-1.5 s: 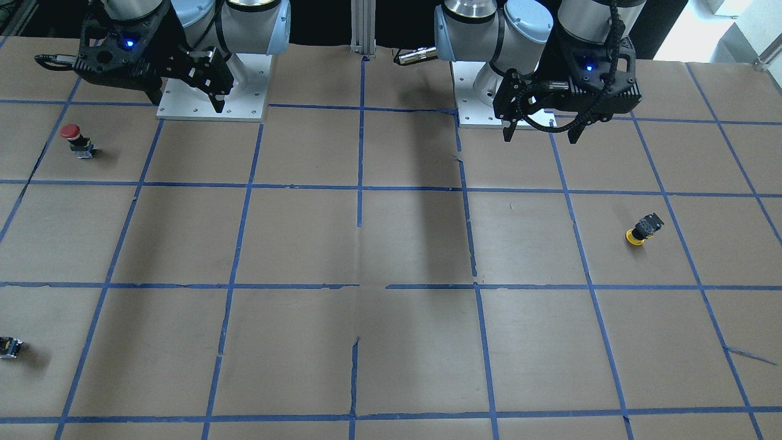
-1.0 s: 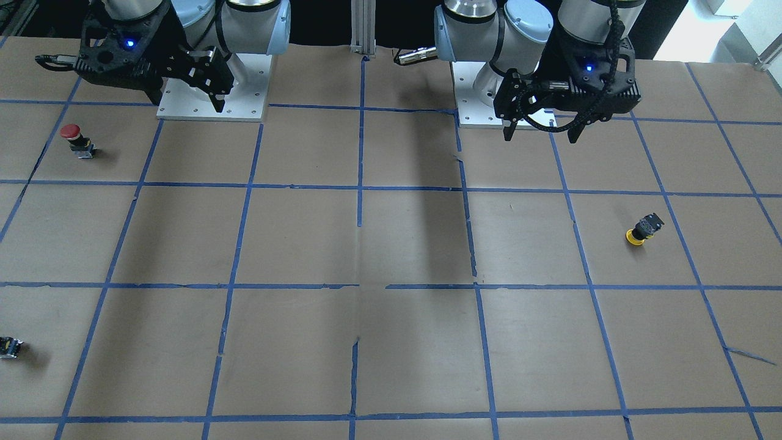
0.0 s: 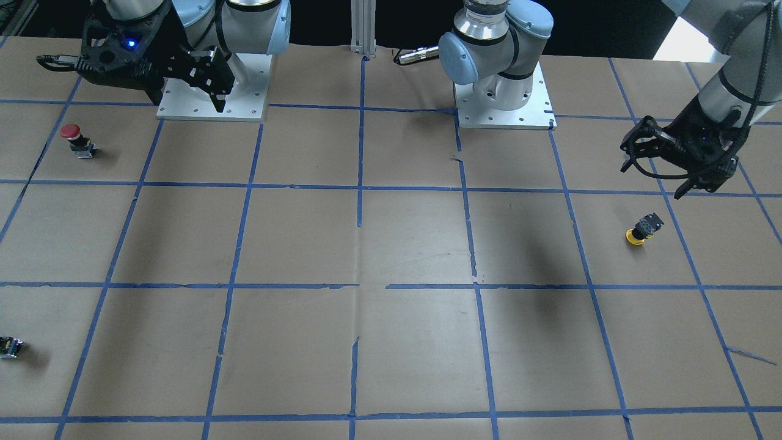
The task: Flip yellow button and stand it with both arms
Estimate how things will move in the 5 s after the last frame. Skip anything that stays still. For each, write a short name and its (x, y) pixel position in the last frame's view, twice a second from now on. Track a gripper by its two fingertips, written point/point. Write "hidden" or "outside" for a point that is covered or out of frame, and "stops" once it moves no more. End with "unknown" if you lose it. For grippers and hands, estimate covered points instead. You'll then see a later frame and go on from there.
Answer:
yellow push button: (644, 230) (644, 230) (644, 230) (644, 230) (644, 230) (644, 230) (644, 230) (635, 223) (618, 213) (558, 185) (490, 141)
robot's left gripper: (672, 194)/(623, 170) (686, 223)/(647, 192) (680, 253)/(650, 218) (672, 249)/(643, 216) (671, 244)/(643, 211) (663, 240)/(637, 210) (660, 235)/(643, 215) (659, 232)/(647, 218) (630, 213)/(619, 198) (559, 184)/(551, 166) (498, 147)/(495, 126)
robot's right gripper: (218, 108)/(161, 101) (218, 108)/(161, 101) (218, 109)/(161, 102) (217, 111)/(160, 104) (218, 115)/(161, 108) (219, 116)/(163, 109) (219, 116)/(163, 109) (217, 119)/(160, 112) (216, 122)/(159, 115) (219, 122)/(163, 115) (220, 121)/(181, 109)

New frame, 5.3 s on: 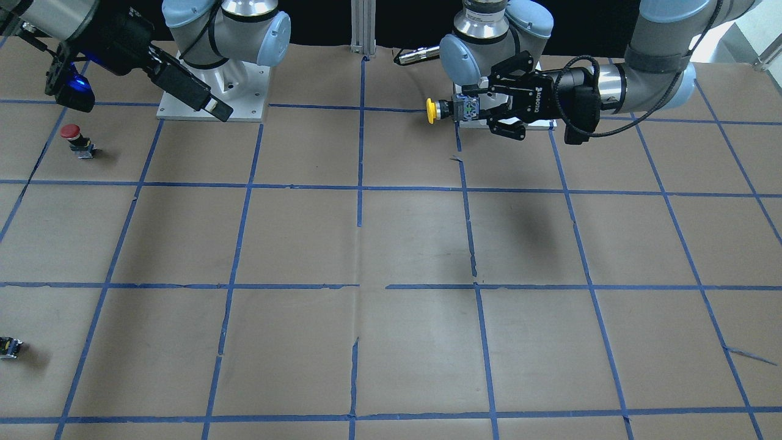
yellow push button: (453, 110) (423, 95) (393, 80) (377, 72) (376, 72) (376, 72) (375, 71) (375, 70) (375, 70) stops
robot's left gripper: (461, 115)/(461, 93) (402, 89)/(403, 66) (387, 77)/(388, 53) stops
robot's right gripper: (228, 114)/(208, 93) (250, 103)/(247, 70) (266, 94)/(267, 54) (300, 88)/(296, 48) (329, 76)/(319, 38) (349, 71)/(337, 33) (355, 70)/(342, 32) (357, 74)/(345, 37) (357, 78)/(345, 41) (361, 73)/(352, 47) (361, 68)/(356, 51)

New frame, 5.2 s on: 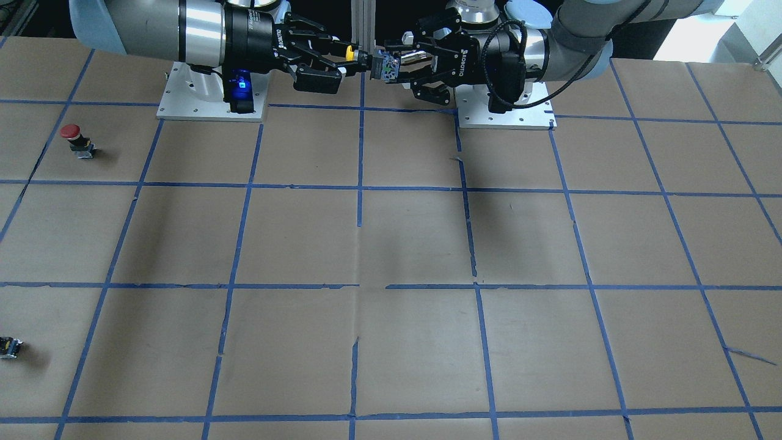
yellow push button: (373, 64) (347, 74) (300, 90) (207, 120) (115, 150) (77, 176) (52, 201) (35, 218) (33, 226) (40, 231) (42, 230)
robot's left gripper: (384, 75)/(384, 47) (392, 87)/(395, 33) (424, 89)/(429, 29) (458, 122)/(467, 65) (471, 162)/(474, 113) (424, 157)/(413, 109) (426, 152)/(391, 114) (522, 144)/(471, 122) (555, 153)/(499, 147) (561, 151)/(505, 149) (561, 154)/(505, 152)
robot's right gripper: (361, 68)/(355, 51) (356, 70)/(351, 53) (290, 94)/(287, 78) (196, 125)/(186, 115) (110, 148)/(88, 149) (59, 180)/(35, 187) (45, 199)/(21, 208) (38, 212)/(15, 223) (35, 219)/(12, 231) (45, 222)/(24, 234) (46, 219)/(26, 232)

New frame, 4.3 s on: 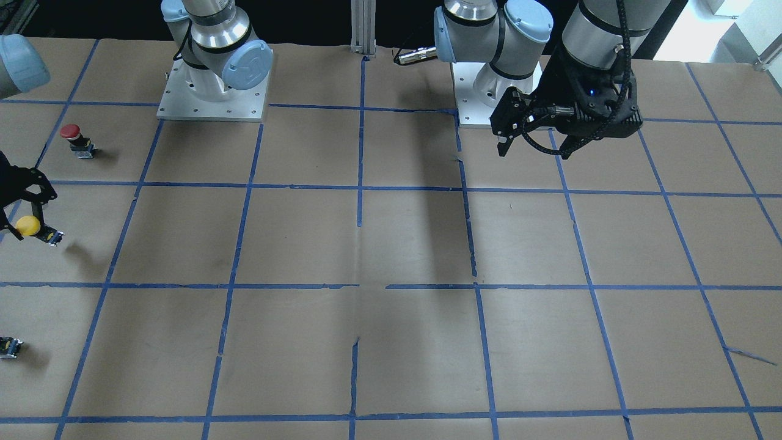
robot's right gripper: (43, 223)/(22, 235) (45, 219)/(25, 231) (47, 220)/(28, 233) (48, 220)/(28, 233) (49, 221)/(29, 233) (53, 216)/(22, 236) (42, 211)/(1, 233) (35, 182)/outside (72, 152)/(13, 156) (169, 129)/(115, 121) (233, 115)/(180, 107)

